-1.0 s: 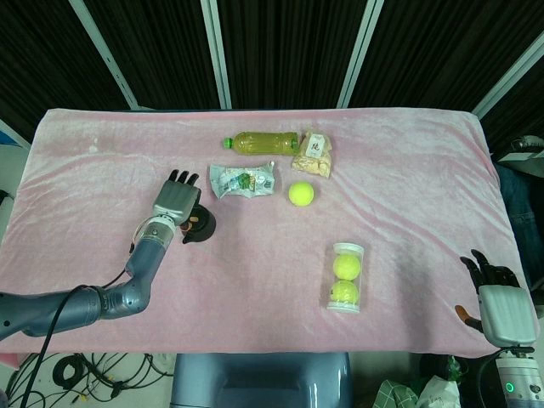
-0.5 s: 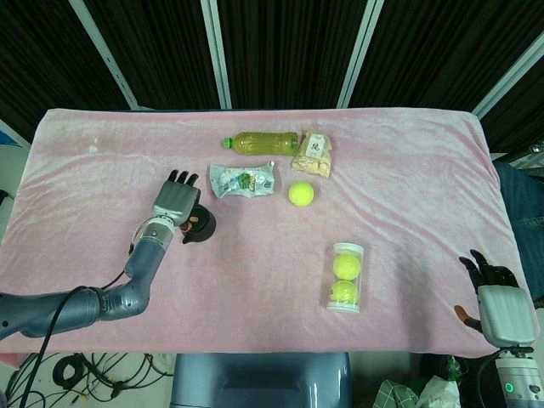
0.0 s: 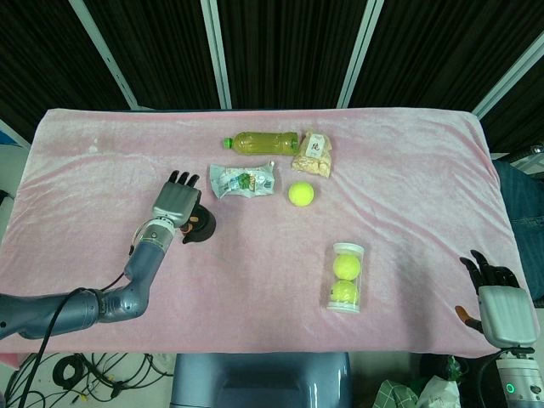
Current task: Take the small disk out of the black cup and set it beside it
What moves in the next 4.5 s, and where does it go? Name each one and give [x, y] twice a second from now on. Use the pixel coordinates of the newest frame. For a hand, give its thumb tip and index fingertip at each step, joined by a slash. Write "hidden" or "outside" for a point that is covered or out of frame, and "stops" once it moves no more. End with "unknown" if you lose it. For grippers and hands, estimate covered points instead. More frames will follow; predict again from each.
small black round lid: [196, 218] [196, 218] [196, 217] [200, 215] [211, 212] [231, 236] [242, 250] stops
left robot hand: [197, 219]/[198, 204] [197, 219]/[198, 205] [198, 218]/[200, 207] [201, 216]/[203, 207] [213, 211]/[214, 199] [233, 236]/[237, 224] [236, 260]/[249, 238] [250, 256]/[269, 223] [226, 236]/[243, 196] [134, 264]/[143, 218]

